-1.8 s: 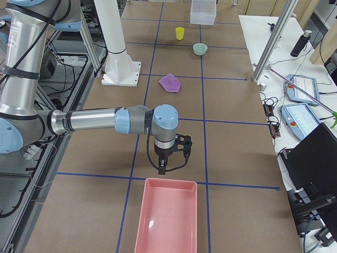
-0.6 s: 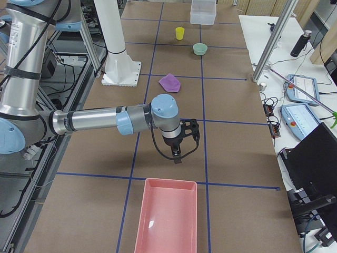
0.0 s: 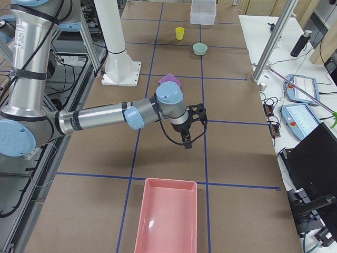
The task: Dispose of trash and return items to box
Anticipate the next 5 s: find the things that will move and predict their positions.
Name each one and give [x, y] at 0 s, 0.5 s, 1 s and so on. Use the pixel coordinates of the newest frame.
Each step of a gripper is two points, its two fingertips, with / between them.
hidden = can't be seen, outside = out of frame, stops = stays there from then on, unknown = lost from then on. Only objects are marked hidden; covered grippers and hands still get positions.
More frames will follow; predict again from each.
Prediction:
yellow cup: [180, 33] [180, 33] [180, 33] [180, 33] [180, 33] [183, 27] [187, 19] [192, 11] [201, 4] [201, 7] [202, 11]
robot's left gripper: outside outside/[187, 0] [185, 12]/[184, 15] [182, 22]/[181, 25] [180, 28]/[179, 31] [179, 31]/[179, 32] [180, 26]/[180, 27] [191, 8]/[191, 9] [200, 2]/[200, 2] [201, 6]/[201, 6] [200, 10]/[200, 11]
robot's right gripper: [186, 131]/[190, 147] [188, 112]/[189, 127] [186, 106]/[186, 120] stops

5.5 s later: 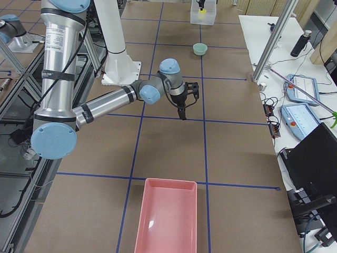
robot's left gripper: [200, 10]/[199, 12] [204, 1]/[202, 5] [203, 4]/[203, 7] [199, 26]/[199, 30] [197, 41]/[198, 45] [196, 46]/[198, 50] [196, 51]/[197, 52] [198, 50]/[198, 50] [200, 37]/[200, 37] [202, 15]/[202, 15] outside

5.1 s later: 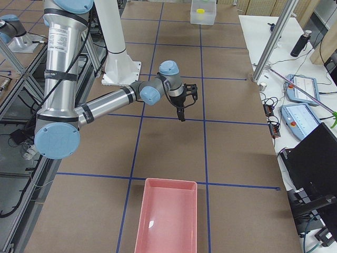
robot's left gripper: outside outside [202, 3]/[202, 4] [202, 4]/[202, 6] [204, 1]/[205, 6] outside/[196, 3] outside outside stops
robot's right gripper: [183, 109]/[183, 121] [182, 108]/[183, 121] [183, 108]/[184, 121] [183, 108]/[184, 121] [184, 107]/[185, 119] [184, 106]/[185, 118] [185, 95]/[185, 107] [182, 78]/[180, 88] [170, 72]/[168, 80] stops

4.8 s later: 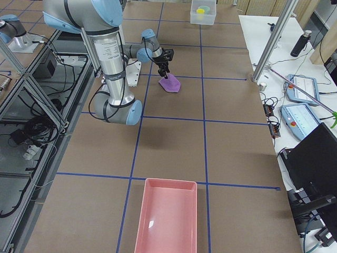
purple cloth: [170, 83] [170, 83] [171, 83] [171, 82] [175, 89] [183, 106] [190, 123] [193, 150] [187, 184] [182, 192] [178, 200]
robot's right gripper: [168, 73]/[167, 79] [170, 74]/[169, 78] [171, 74]/[170, 78] [171, 76]/[171, 77] [176, 71]/[176, 72] [191, 76]/[191, 76] [199, 98]/[199, 98] [201, 138]/[201, 139] [187, 182]/[187, 183] [175, 200]/[175, 201] [183, 192]/[183, 195]

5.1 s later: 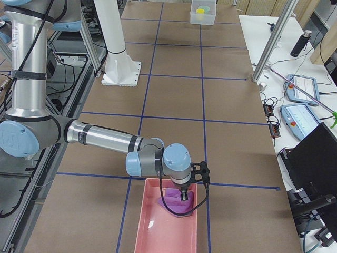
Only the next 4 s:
robot's right gripper: [184, 186]/[185, 193] [187, 162]/[190, 180] [183, 162]/[184, 181] [179, 170]/[180, 190] [177, 170]/[178, 190] [178, 169]/[179, 189] [178, 169]/[179, 188] [178, 168]/[179, 187] [178, 166]/[179, 186]

